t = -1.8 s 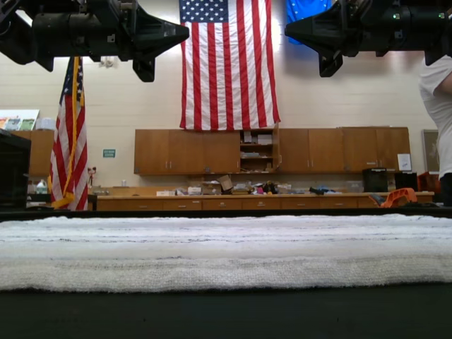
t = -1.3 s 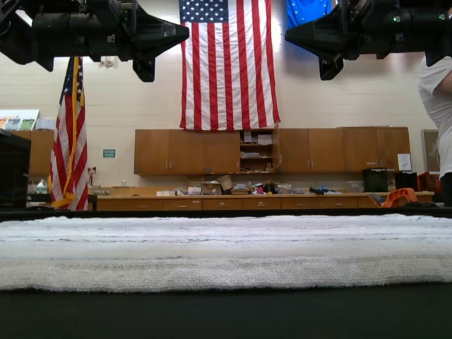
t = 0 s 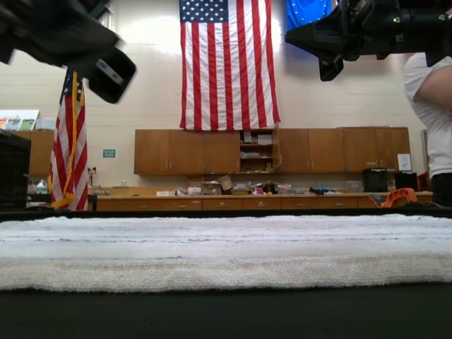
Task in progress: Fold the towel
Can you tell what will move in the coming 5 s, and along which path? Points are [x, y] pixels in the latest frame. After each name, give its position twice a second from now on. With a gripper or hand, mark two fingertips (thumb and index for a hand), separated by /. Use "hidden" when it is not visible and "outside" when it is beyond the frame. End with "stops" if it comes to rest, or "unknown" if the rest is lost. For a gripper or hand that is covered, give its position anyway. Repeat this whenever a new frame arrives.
white striped towel: [226, 251] [226, 251] [226, 251] [226, 251] [226, 251] [226, 251] [226, 251] [226, 251] [223, 250] [221, 249] [213, 243]
left gripper: [119, 37]/[118, 42] [38, 17]/[38, 23] outside outside outside outside outside outside outside outside [51, 98]/[51, 106]
right gripper: [285, 35]/[285, 40] [285, 37]/[285, 43] [285, 39]/[285, 45] [286, 45]/[286, 51] stops

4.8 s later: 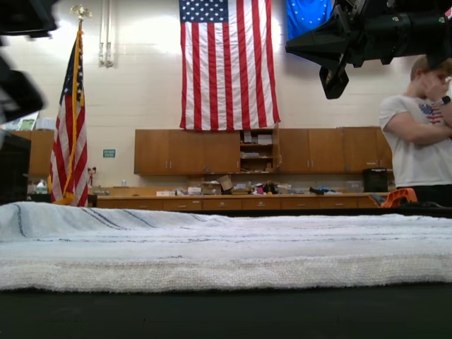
white striped towel: [222, 249] [201, 234] [204, 234] [217, 233] [228, 238] [230, 249] stops
left gripper: [0, 108]/[2, 116] [127, 83]/[125, 91] [209, 100]/[206, 109] [302, 107]/[298, 118] [346, 109]/[340, 123] [332, 73]/[325, 103] [265, 14]/[266, 58] [186, 19]/[196, 57] [165, 39]/[176, 74] [165, 42]/[175, 76] [165, 44]/[175, 78]
right gripper: [286, 45]/[286, 51] [285, 43]/[285, 49] [285, 40]/[285, 46] [285, 37]/[285, 43] [285, 37]/[285, 43] [287, 44]/[287, 50] [302, 70]/[303, 75] [323, 121]/[326, 127] [337, 191]/[344, 201] [366, 199]/[381, 219] [377, 207]/[393, 227]
human hand on the right: [444, 81]/[432, 72] [433, 73]/[427, 71] [424, 73]/[417, 69] [420, 64]/[413, 59] [427, 60]/[420, 54] outside outside outside outside outside outside

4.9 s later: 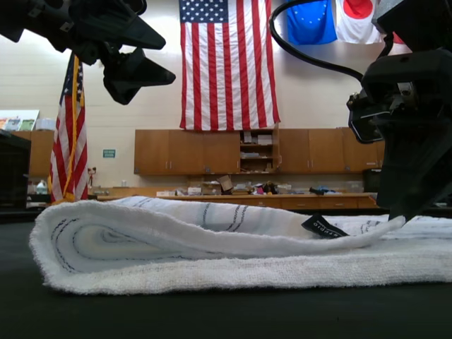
white striped towel: [230, 249] [229, 249] [228, 249] [236, 245] [253, 239] [280, 238] [303, 239] [325, 237] [344, 232] [353, 232] [356, 233]
left gripper: [165, 43]/[175, 78] [165, 47]/[175, 80] [163, 50]/[173, 83] [157, 64]/[167, 95] [155, 68]/[165, 99] [154, 69]/[165, 100] [154, 79]/[165, 108] [158, 88]/[167, 116] [162, 86]/[171, 115] [162, 85]/[170, 115] [156, 95]/[165, 123]
right gripper: [379, 205]/[393, 226] [372, 216]/[395, 233] [372, 223]/[391, 231] [390, 202]/[403, 206] [427, 174]/[437, 180] outside outside outside outside outside outside

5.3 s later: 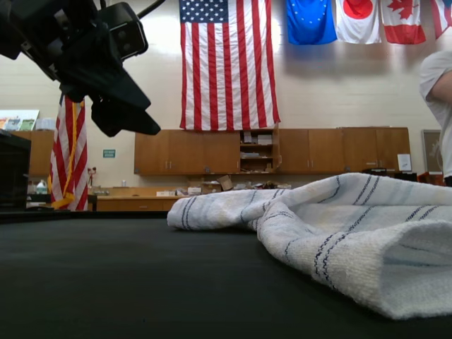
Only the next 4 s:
white striped towel: [356, 233] [356, 233] [356, 233] [357, 233] [357, 234] [358, 235] [359, 231] [365, 227] [371, 232]
left gripper: [150, 104]/[160, 130] [154, 144]/[159, 159] [158, 146]/[160, 158] [155, 129]/[157, 143] stops
right gripper: outside outside [339, 164]/[355, 176] [282, 190]/[292, 196] [280, 204]/[286, 208] [283, 205]/[288, 208] [297, 185]/[302, 188] [346, 162]/[351, 164] [388, 166]/[393, 167]

